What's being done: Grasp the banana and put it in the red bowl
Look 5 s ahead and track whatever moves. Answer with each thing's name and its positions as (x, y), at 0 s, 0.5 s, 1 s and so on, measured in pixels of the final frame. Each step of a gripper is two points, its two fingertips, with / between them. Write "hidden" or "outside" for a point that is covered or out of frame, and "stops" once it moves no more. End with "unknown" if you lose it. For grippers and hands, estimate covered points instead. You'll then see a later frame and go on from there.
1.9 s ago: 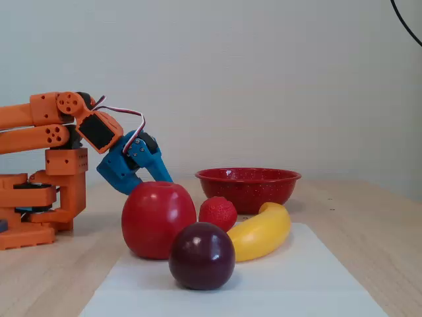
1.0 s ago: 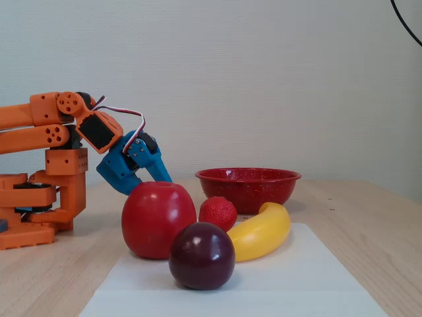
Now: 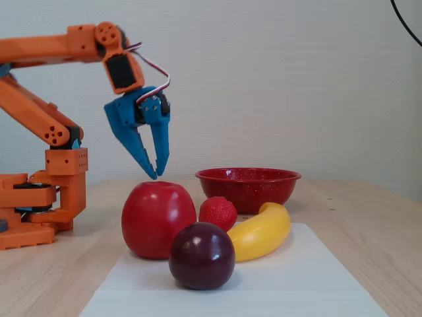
yellow banana: (256, 235) (256, 235) (256, 235) (256, 235) (255, 235) (254, 235) (253, 234) (248, 233) (251, 192) (251, 137) (246, 129)
blue two-finger gripper: (155, 179)/(160, 176) (185, 159)/(191, 156) (213, 166)/(239, 163) (231, 190)/(296, 175) (239, 208)/(312, 191) (245, 223)/(303, 215) (250, 238)/(294, 240) (247, 238)/(287, 241) (255, 195)/(295, 197) (254, 141)/(293, 136) (244, 136)/(279, 125)

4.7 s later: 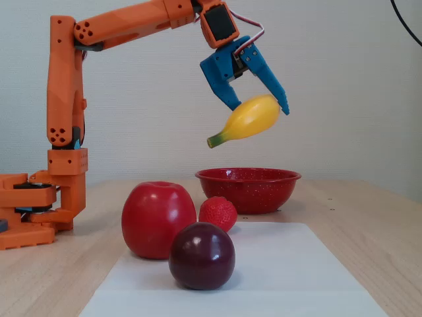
yellow banana: (249, 119) (243, 136) (237, 153) (256, 168) (242, 168) stops
blue two-finger gripper: (249, 124)/(288, 115) (240, 143)/(273, 132) (232, 162)/(259, 149) (224, 168)/(251, 153) (215, 147)/(228, 141) (208, 130)/(212, 126) (198, 124)/(201, 119) (191, 142)/(194, 137) (189, 197)/(192, 193) (179, 204)/(183, 199) (177, 205)/(181, 200)

